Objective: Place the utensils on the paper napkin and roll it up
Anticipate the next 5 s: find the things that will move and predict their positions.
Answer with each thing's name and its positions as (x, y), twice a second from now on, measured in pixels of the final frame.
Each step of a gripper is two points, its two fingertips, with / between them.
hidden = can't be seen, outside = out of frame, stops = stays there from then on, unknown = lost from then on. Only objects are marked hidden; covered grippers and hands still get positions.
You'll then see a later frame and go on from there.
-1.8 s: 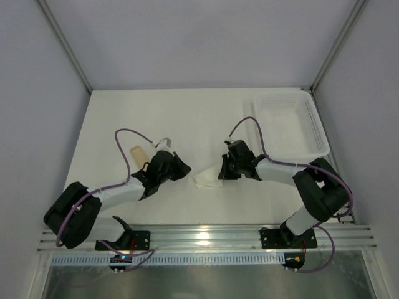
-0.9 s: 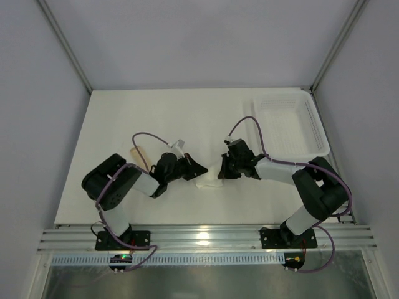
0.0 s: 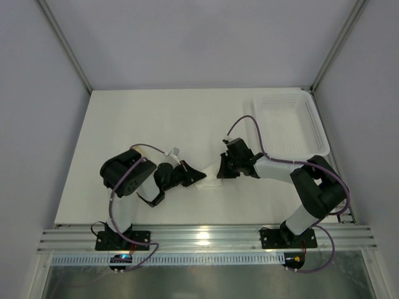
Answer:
robot's right gripper: (218, 177)/(218, 177) (218, 176)/(218, 176) (216, 159)/(224, 158) (208, 162)/(208, 162) (206, 168)/(206, 168) (212, 164)/(212, 164) (221, 159)/(221, 159) (227, 156)/(230, 156) (226, 178)/(229, 178) (214, 172)/(214, 172) (211, 173)/(211, 173)

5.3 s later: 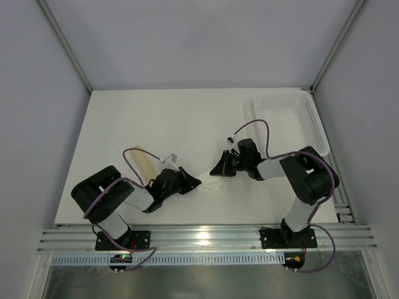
robot's right gripper: (211, 173)/(211, 173) (210, 173)/(210, 173) (210, 172)/(210, 172) (210, 172)/(210, 172) (210, 172)/(210, 172) (213, 168)/(213, 168) (214, 173)/(214, 173) (221, 180)/(221, 180) (222, 177)/(227, 177) (221, 177)/(230, 179) (216, 174)/(224, 178)

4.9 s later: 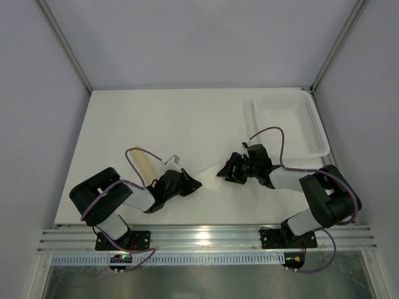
white paper napkin roll with utensils: (210, 176) (208, 174) (205, 172) (205, 172) (206, 172) (205, 172) (203, 172) (202, 173) (203, 174) (204, 176) (205, 177)
robot's left gripper: (201, 184)/(201, 184) (201, 184)/(201, 184) (201, 184)/(201, 184) (202, 184)/(202, 184) (202, 184)/(202, 184) (202, 185)/(202, 185) (203, 185)/(203, 185) (204, 186)/(204, 186) (202, 186)/(203, 186) (188, 179)/(201, 177) (178, 177)/(191, 174)
robot's right gripper: (218, 175)/(225, 179) (213, 170)/(220, 174) (211, 166)/(218, 170) (213, 166)/(220, 170) (217, 163)/(226, 168) (210, 166)/(216, 171) (207, 166)/(211, 169) (207, 168)/(209, 169) (208, 170)/(208, 170) stops

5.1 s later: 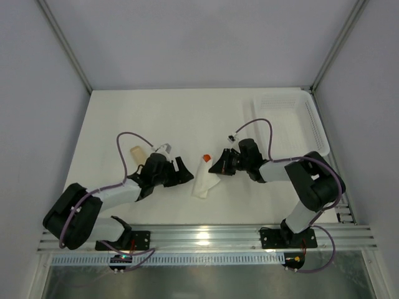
robot's left gripper: (180, 179)/(193, 176) (187, 179)/(199, 176) (192, 178)/(201, 175) (196, 179)/(203, 176) (203, 179)/(209, 177) (202, 180)/(207, 178) (202, 180)/(208, 178) (203, 185)/(208, 181) (204, 183)/(208, 179) (204, 184)/(207, 181) (205, 183)/(206, 182)

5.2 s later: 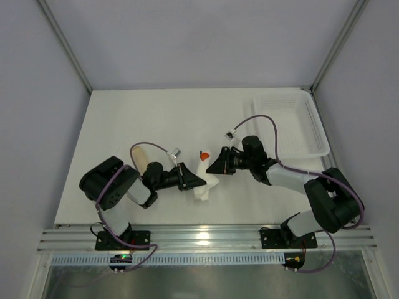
white paper napkin roll with utensils: (204, 175) (202, 168) (199, 172) (196, 170) (193, 165) stops
robot's left gripper: (205, 183)/(206, 182) (203, 175)/(204, 175) (198, 179)/(199, 179) (196, 178)/(198, 178) (195, 173)/(196, 173) stops
robot's right gripper: (207, 171)/(208, 171) (211, 169)/(217, 168) (206, 167)/(218, 162) (201, 170)/(211, 166) (197, 171)/(205, 169) (196, 172)/(203, 170) (194, 173)/(200, 170) (194, 177)/(198, 175) (196, 172)/(199, 170) stops

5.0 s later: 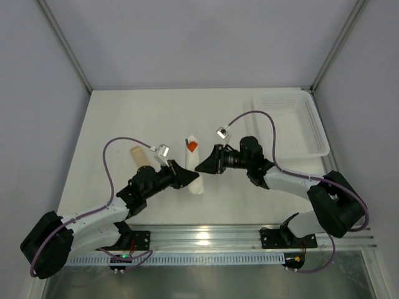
white paper napkin roll with utensils: (194, 165) (194, 165) (195, 164) (195, 164) (195, 164) (197, 165) (201, 157) (212, 134) (258, 92) (279, 94) (274, 114)
robot's left gripper: (197, 174)/(198, 174) (197, 174)/(198, 174) (197, 174)/(199, 174) (198, 173)/(199, 173) (195, 173)/(201, 174) (189, 174)/(198, 175) (175, 175)/(185, 176) (172, 179)/(183, 179) (163, 181)/(175, 181) (161, 186)/(173, 186) (162, 186)/(173, 186)
robot's right gripper: (195, 169)/(197, 168) (194, 169)/(196, 168) (194, 169)/(196, 167) (194, 167)/(194, 167) (194, 168)/(194, 167) (196, 168)/(196, 168) (201, 162)/(201, 162) (212, 136)/(213, 136) (255, 96)/(256, 96) (283, 102)/(285, 102) (274, 118)/(275, 118)

